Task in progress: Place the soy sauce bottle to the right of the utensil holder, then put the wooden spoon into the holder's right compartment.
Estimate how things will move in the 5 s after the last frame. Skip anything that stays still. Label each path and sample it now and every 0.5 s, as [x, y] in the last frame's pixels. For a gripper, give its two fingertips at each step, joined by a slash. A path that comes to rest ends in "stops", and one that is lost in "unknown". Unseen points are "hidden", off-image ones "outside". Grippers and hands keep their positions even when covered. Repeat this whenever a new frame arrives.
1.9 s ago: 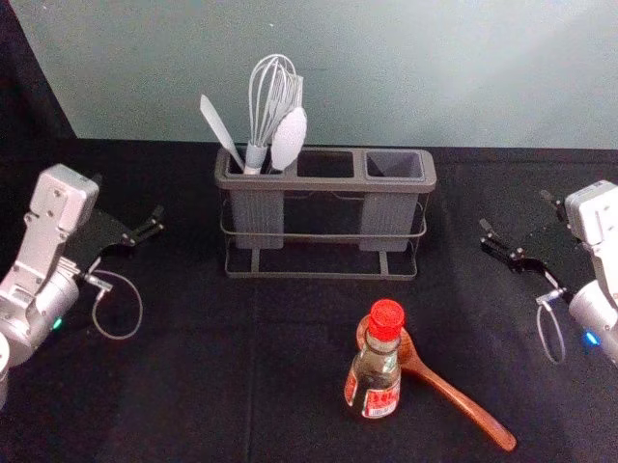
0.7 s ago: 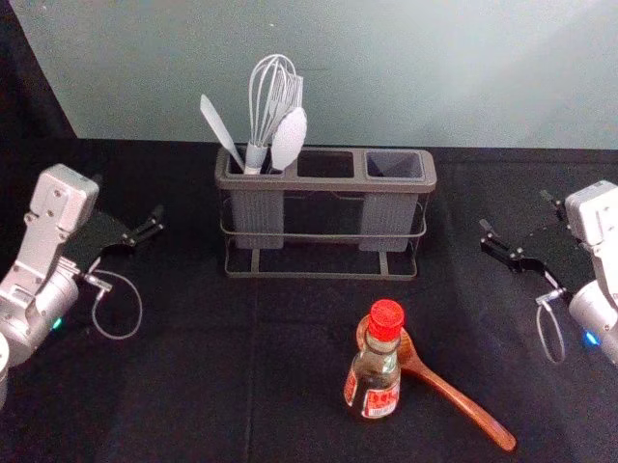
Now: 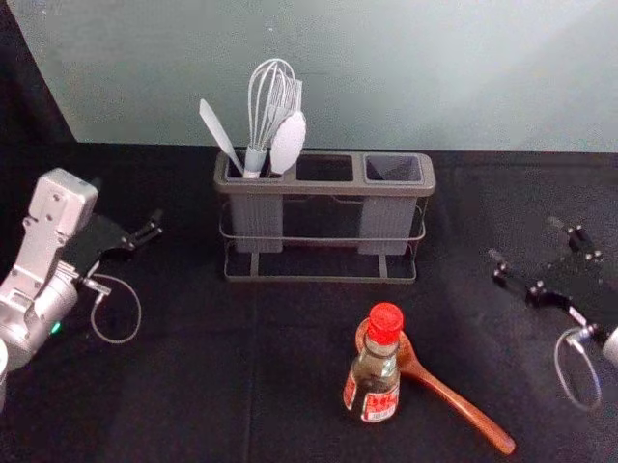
soy sauce bottle with red cap: [374, 364] [374, 364] [374, 364] [374, 364] [374, 364] [374, 364] [373, 362] [392, 340] [452, 288] [461, 251] [463, 224]
robot's right gripper: [492, 265]/[547, 233] [462, 321]/[511, 278] [422, 351]/[469, 304] [371, 363]/[420, 311] [341, 354]/[393, 303] [345, 341]/[390, 301] [361, 329]/[383, 309] [377, 307]/[399, 288] [456, 243]/[479, 228] [461, 199]/[483, 186] [456, 179]/[477, 169]

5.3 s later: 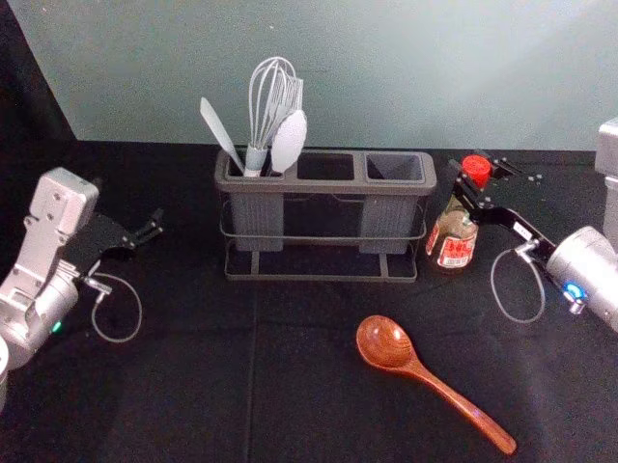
robot's right gripper: [451, 175]/[471, 166] [448, 174]/[468, 165] [444, 172]/[470, 161] [437, 172]/[486, 151] [443, 168]/[497, 143] [409, 232]/[463, 197] [371, 307]/[424, 271] [371, 307]/[423, 271] [370, 309]/[423, 273] [360, 337]/[411, 298] [359, 354]/[406, 315]

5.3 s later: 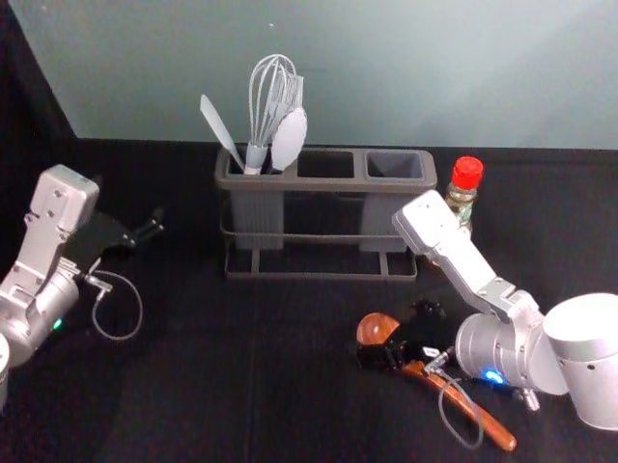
wooden spoon: [426, 377] [426, 377] [426, 377] [426, 377] [426, 377] [426, 377] [426, 370] [429, 344] [440, 305] [476, 261] [484, 254]
robot's right gripper: [354, 361]/[399, 322] [354, 364]/[398, 324] [355, 365]/[400, 326] [356, 367]/[400, 329] [356, 369]/[400, 330] [356, 369]/[399, 331] [360, 361]/[398, 327] [361, 332]/[401, 295] [372, 282]/[417, 245] [435, 220]/[487, 193] [438, 222]/[490, 194]

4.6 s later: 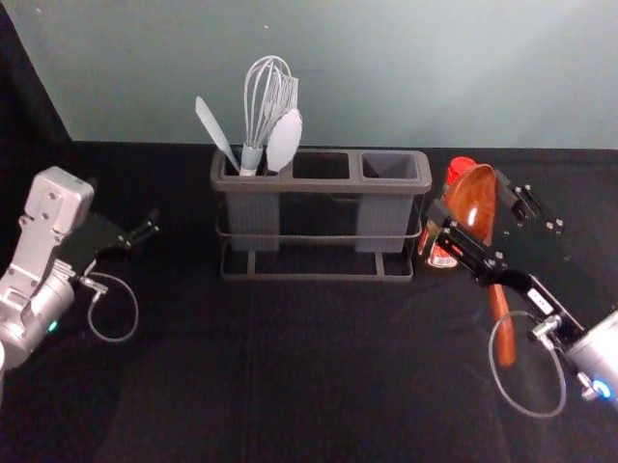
wooden spoon: [484, 252] [484, 255] [483, 255] [465, 186] [439, 116] [410, 61] [397, 50] [385, 68] [385, 94] [386, 111] [386, 125]
robot's right gripper: [438, 219]/[490, 191] [438, 222]/[489, 194] [437, 222]/[488, 194] [414, 149]/[467, 119] [384, 63]/[437, 34] [363, 19]/outside [354, 6]/outside [349, 26]/[398, 8] [354, 57]/[402, 40] [355, 78]/[402, 61] [358, 89]/[404, 73]

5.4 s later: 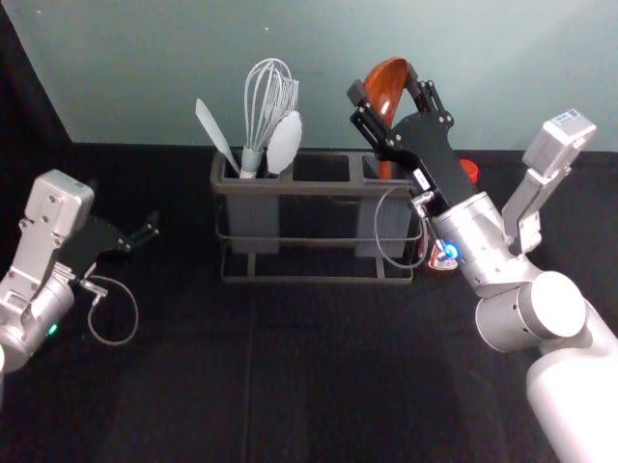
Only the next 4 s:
wooden spoon: [386, 137] [376, 165] stops
robot's right gripper: [358, 95]/[404, 79] [359, 100]/[413, 81] [377, 73]/[434, 54] [463, 45]/[530, 25] [508, 99]/[572, 79] [514, 188]/[576, 171] [501, 227]/[558, 209] stops

